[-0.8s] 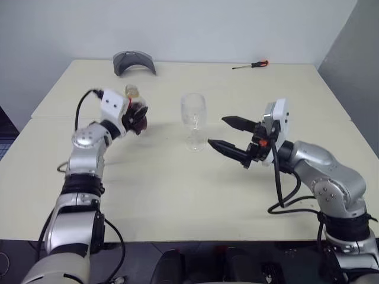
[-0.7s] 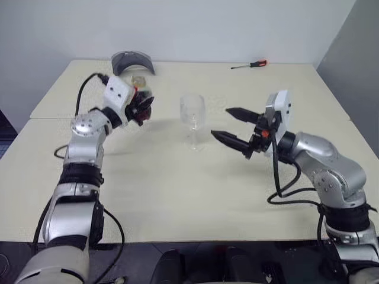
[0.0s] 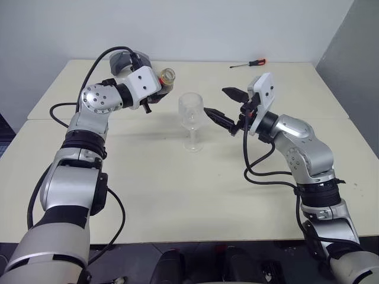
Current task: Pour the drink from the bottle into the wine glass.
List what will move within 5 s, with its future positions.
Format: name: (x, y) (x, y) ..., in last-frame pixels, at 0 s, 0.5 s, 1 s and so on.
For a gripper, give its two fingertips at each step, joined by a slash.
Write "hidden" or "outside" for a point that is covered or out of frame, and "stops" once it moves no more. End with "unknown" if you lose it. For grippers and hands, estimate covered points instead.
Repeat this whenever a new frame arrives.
clear plastic drink bottle: (155, 85) (155, 80) (156, 76) (156, 74) (156, 73) (156, 72) (155, 70) (154, 69) (153, 67) stops
left gripper: (150, 69)/(167, 92) (153, 67)/(164, 89) (156, 64)/(161, 86) (158, 63)/(159, 85) (160, 63)/(157, 84) (162, 63)/(155, 83) (163, 63)/(154, 81) (164, 62)/(153, 80) (164, 60)/(152, 78) (165, 58)/(153, 77) (166, 57)/(153, 75)
right gripper: (203, 108)/(221, 89) (199, 107)/(217, 87) (195, 106)/(213, 85) (193, 105)/(210, 84) stops

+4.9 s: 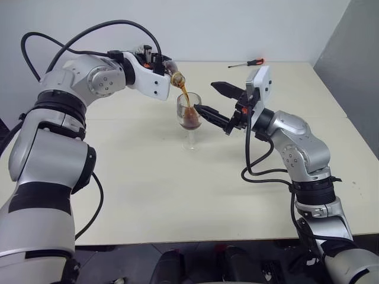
clear plastic drink bottle: (154, 64) (154, 64) (154, 64) (157, 64) (159, 63) (152, 63) (119, 87) (101, 118) (102, 128) stops
left gripper: (166, 57)/(153, 75) (166, 58)/(153, 76) (166, 58)/(153, 76) (166, 56)/(156, 75) (162, 52)/(161, 74) (146, 52)/(162, 68) (106, 81)/(130, 83) (86, 112)/(109, 111) (85, 121)/(113, 121) (79, 123)/(121, 123) (72, 127)/(115, 126)
right gripper: (193, 105)/(210, 83) (193, 105)/(210, 83) (193, 105)/(210, 83) (194, 105)/(211, 83) (195, 105)/(211, 84) (196, 107)/(212, 85) (198, 144)/(210, 117) (196, 168)/(206, 139) (195, 165)/(205, 137) (194, 161)/(205, 134) (194, 160)/(205, 133)

